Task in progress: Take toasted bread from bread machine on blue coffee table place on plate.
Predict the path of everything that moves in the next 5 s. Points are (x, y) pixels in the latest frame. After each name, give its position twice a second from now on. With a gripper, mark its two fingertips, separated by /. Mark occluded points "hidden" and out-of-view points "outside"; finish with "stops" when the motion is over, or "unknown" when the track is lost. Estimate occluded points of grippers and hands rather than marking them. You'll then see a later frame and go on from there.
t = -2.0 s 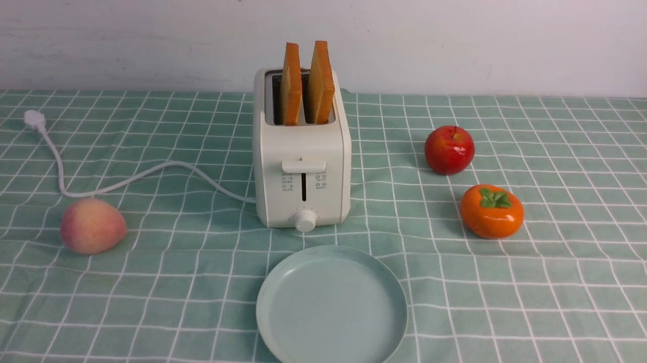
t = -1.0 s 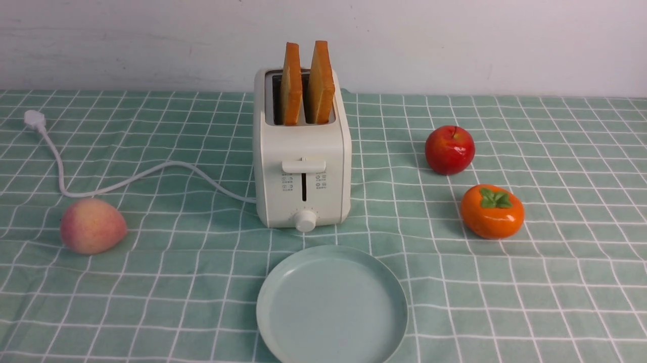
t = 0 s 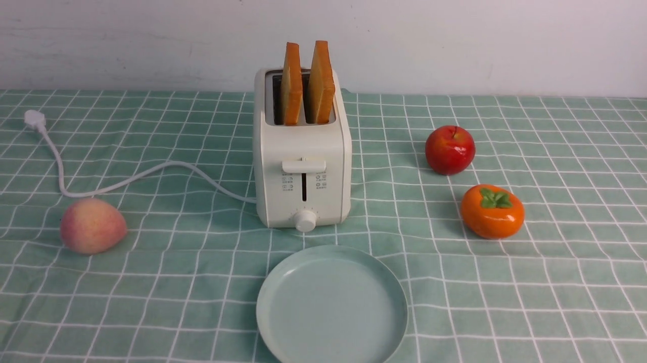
slice of toast: (321, 87) (321, 87) (321, 87) (321, 87) (322, 85) (360, 66) (427, 61) (310, 226) (319, 291) (333, 308) (333, 308)
robot's left gripper: outside outside outside (46, 311)/(76, 308) (43, 322)/(73, 319) (44, 324)/(74, 321) (42, 332)/(73, 330) (43, 335)/(74, 332) (42, 343)/(72, 340) (105, 211)/(138, 207) (212, 75)/(265, 74)
robot's right gripper: outside outside (445, 168)/(464, 165) (325, 76)/(360, 75) (310, 93)/(339, 92) (343, 19)/(352, 19) (447, 42)/(458, 43) (315, 254)/(322, 257) (315, 271)/(351, 276) (479, 194)/(523, 198) (551, 237)/(596, 227)

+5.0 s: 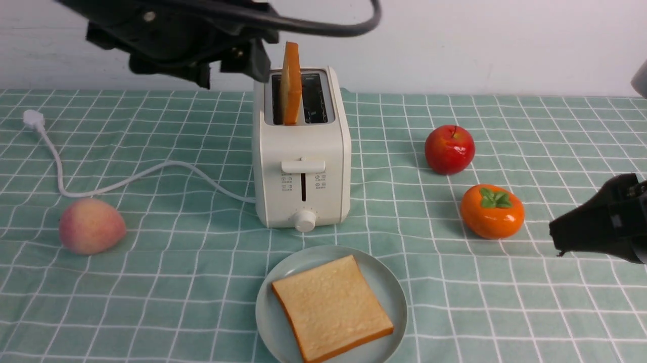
slice of toast: (333, 308) (333, 308) (333, 308) (333, 308) (333, 308) (338, 308) (346, 308) stops
slice of toast: (292, 88) (292, 88) (250, 66) (208, 44) (227, 146) (363, 288) (367, 295) (353, 302) (348, 305) stops
light blue plate: (332, 307) (332, 307) (332, 307) (332, 307) (332, 307) (337, 307) (346, 307) stops
robot's left gripper: (212, 75)/(265, 74) (278, 72)/(320, 75) (274, 80)/(305, 82) (257, 23)/(264, 24) (201, 145)/(209, 148) (352, 267)/(358, 268) (328, 254)/(368, 264) (262, 183)/(309, 204) (242, 307)/(246, 308) (186, 336)/(186, 336) (114, 353)/(114, 353)
robot's right gripper: (551, 237)/(596, 227) (549, 235)/(593, 226) (548, 234)/(591, 225) (547, 230)/(590, 222) (554, 227)/(593, 219) (558, 227)/(589, 220) (556, 232)/(586, 226) (554, 207)/(581, 202) outside outside outside

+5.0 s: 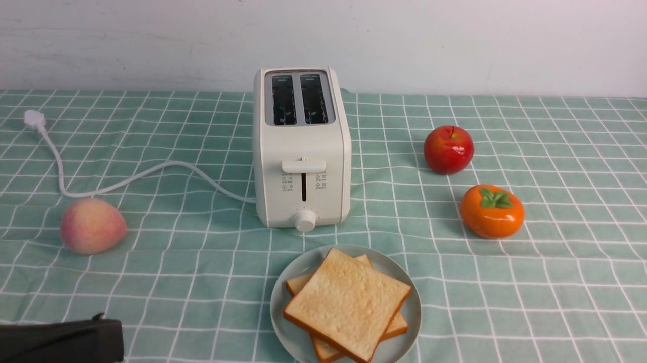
robot's left gripper: (114, 344)/(114, 344) (73, 330)/(74, 330) outside outside outside outside stops

